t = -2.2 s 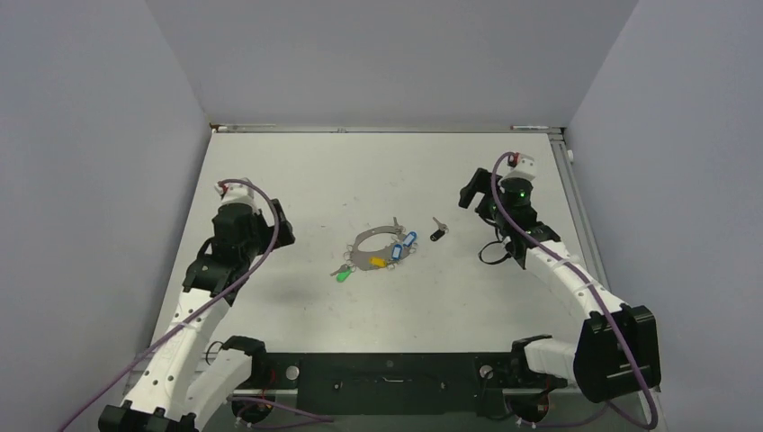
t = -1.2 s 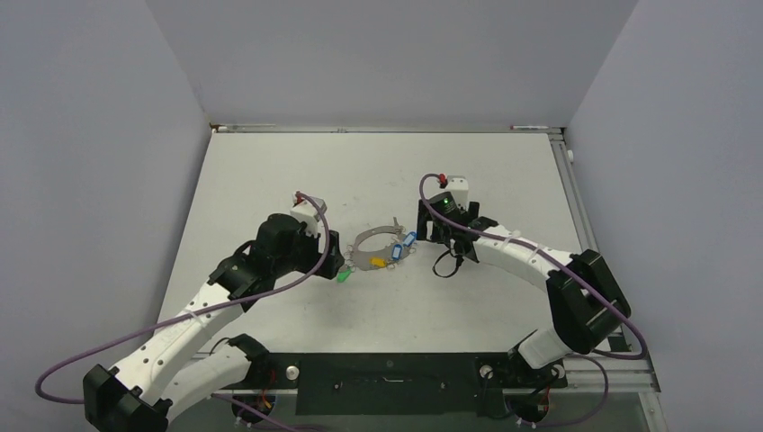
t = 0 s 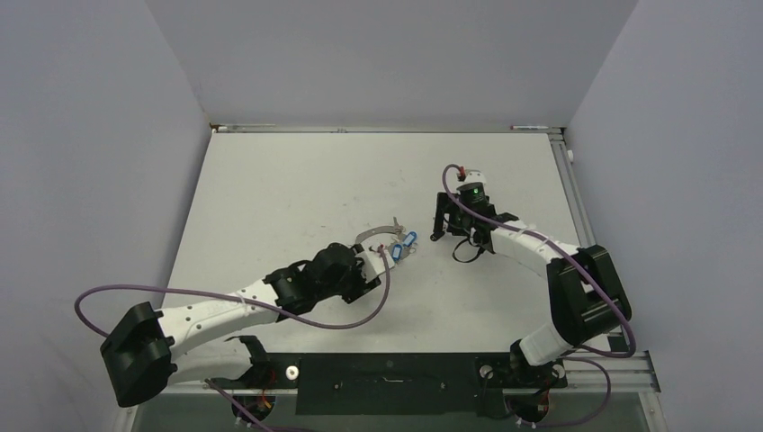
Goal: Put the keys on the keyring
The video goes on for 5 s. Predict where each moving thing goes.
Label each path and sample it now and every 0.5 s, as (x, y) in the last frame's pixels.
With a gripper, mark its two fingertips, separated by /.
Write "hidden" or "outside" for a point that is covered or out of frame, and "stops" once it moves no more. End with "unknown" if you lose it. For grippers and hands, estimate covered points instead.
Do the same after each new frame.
large metal keyring with tagged keys: (378, 248) (378, 248) (378, 248) (378, 248) (378, 248) (378, 248) (380, 247) (380, 246) (379, 246) (374, 255) (376, 266)
robot's left gripper: (359, 266)/(367, 282) (370, 260)/(369, 276) (374, 264)/(372, 274) (373, 260)/(372, 269) (375, 256)/(375, 264) (372, 261)/(371, 268) (372, 264)/(372, 267) (373, 262)/(373, 264) (374, 253)/(374, 255) stops
robot's right gripper: (437, 223)/(464, 224) (435, 223)/(463, 224) (433, 223)/(461, 224) (432, 223)/(460, 224) (430, 224)/(458, 224) (430, 224)/(458, 224) (428, 225)/(456, 225) (427, 226)/(455, 225) (427, 222)/(455, 221) (414, 226)/(438, 216) (397, 252)/(410, 227)

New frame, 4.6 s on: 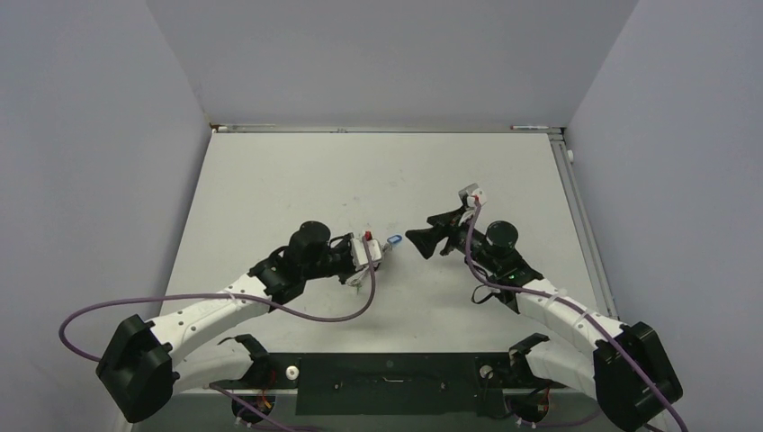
large metal keyring with tagged keys: (372, 259) (378, 269) (382, 278) (382, 282) (381, 281) (380, 282) (381, 287) stops
robot's right gripper: (406, 232)/(427, 218) (398, 254)/(408, 228) (393, 255)/(401, 234) (385, 261)/(391, 241) (383, 263)/(388, 245) (383, 264)/(387, 249) (385, 270)/(388, 249) (386, 269)/(389, 247) (389, 264)/(394, 244) (390, 266)/(393, 249) (389, 265)/(390, 259)

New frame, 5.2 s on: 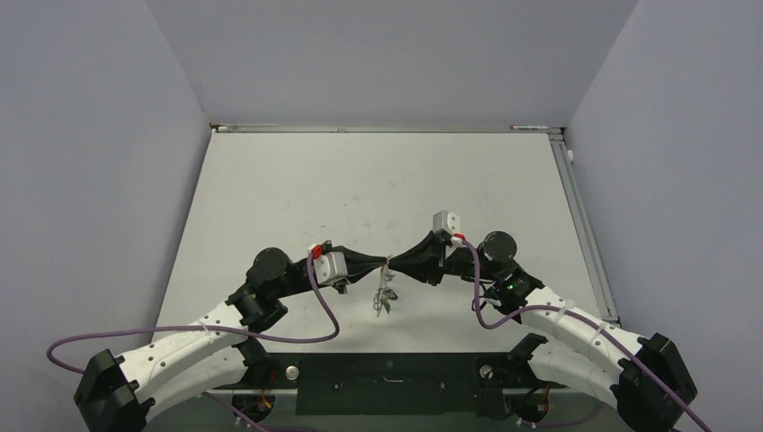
large metal keyring with tagged keys: (385, 288) (385, 284) (385, 288) (378, 295) (378, 295) (378, 296) (377, 298) stops
robot's left gripper: (386, 258)/(387, 261) (386, 256)/(387, 260) (371, 248)/(375, 266) (366, 251)/(368, 268) (372, 264)/(374, 277) (372, 264)/(374, 275) (374, 268)/(375, 276) (373, 280)/(373, 283) (369, 282)/(370, 284) stops
robot's right gripper: (389, 264)/(389, 260) (391, 264)/(391, 260) (385, 269)/(386, 266) (379, 275)/(380, 271) (378, 276)/(379, 272) (377, 279)/(378, 275) (377, 278)/(378, 275) (374, 280)/(378, 268) (386, 281)/(395, 262) (389, 281)/(393, 260) (381, 289)/(381, 272)

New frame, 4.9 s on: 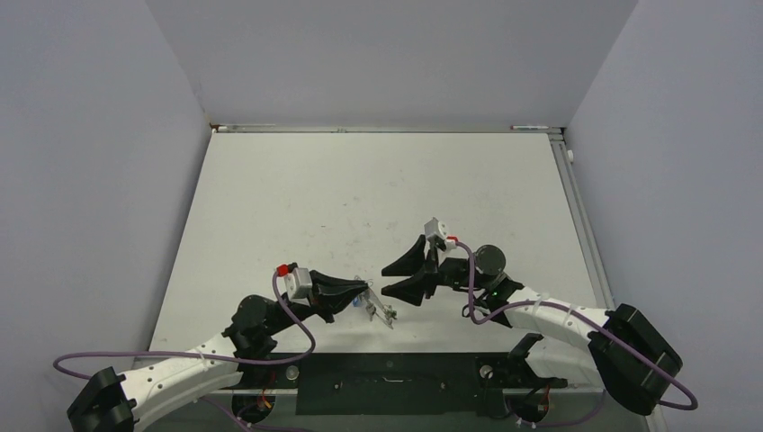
robot's left gripper: (366, 281)/(367, 283) (367, 283)/(368, 285) (368, 282)/(369, 285) (368, 282)/(369, 284) (364, 277)/(369, 287) (351, 260)/(363, 280) (350, 274)/(356, 301) (364, 275)/(363, 295) (369, 284)/(368, 297) (374, 287)/(373, 296) (375, 290)/(374, 296)
robot's right gripper: (382, 289)/(382, 271) (377, 289)/(376, 275) (371, 291)/(370, 280) (371, 287)/(370, 284) (373, 286)/(373, 283) (370, 292)/(371, 288) (374, 293)/(374, 290) stops

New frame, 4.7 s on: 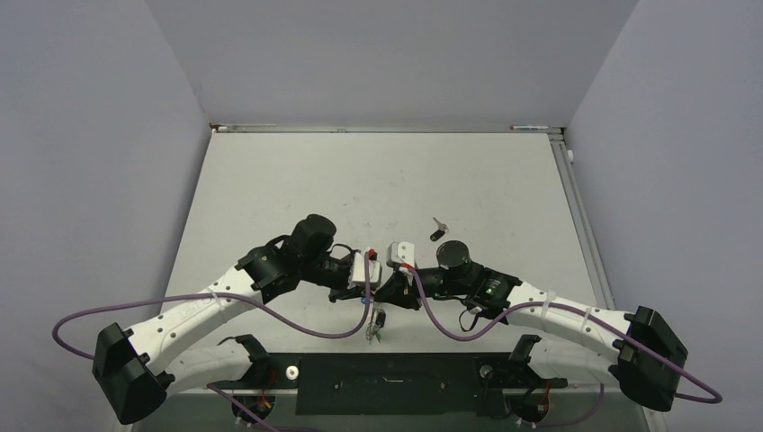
robot's right gripper: (374, 298)/(374, 295) (375, 299)/(375, 295) (375, 298)/(375, 295) (375, 295)/(378, 277) (383, 304)/(390, 276) (381, 294)/(394, 263) (380, 308)/(385, 277) (377, 306)/(378, 289) (374, 306)/(375, 293) stops

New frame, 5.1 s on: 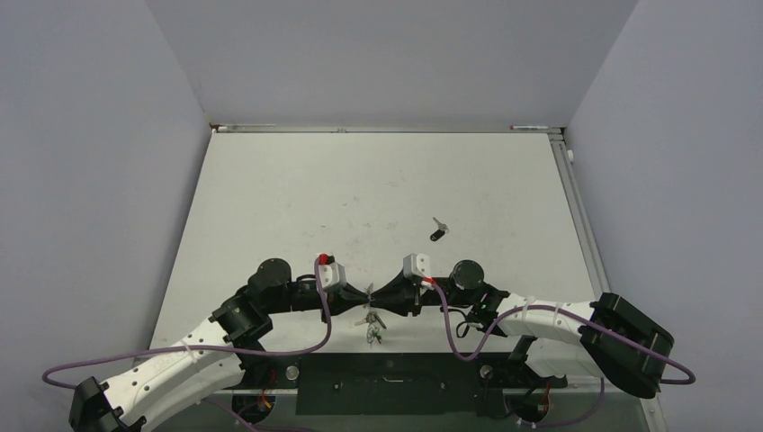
large metal keyring with tagged keys: (372, 314) (371, 314) (372, 310) (374, 291) (381, 283) (379, 278) (377, 278) (381, 283) (385, 286) (383, 278) (409, 239)
robot's left gripper: (369, 297)/(369, 299) (369, 296)/(369, 299) (361, 272)/(370, 311) (331, 243)/(359, 261) (319, 226)/(316, 218) (313, 224)/(296, 214) (314, 224)/(291, 212) (310, 216)/(290, 205) (305, 215)/(284, 211) (287, 233)/(281, 221) (298, 228)/(329, 218)
robot's right gripper: (369, 303)/(369, 296) (369, 301)/(369, 297) (371, 301)/(371, 297) (376, 272)/(377, 268) (384, 265)/(386, 262) (380, 260)/(382, 258) (375, 258)/(377, 255) (373, 261)/(375, 258) (374, 263)/(376, 260) (382, 256)/(385, 253) (418, 213)/(421, 210)

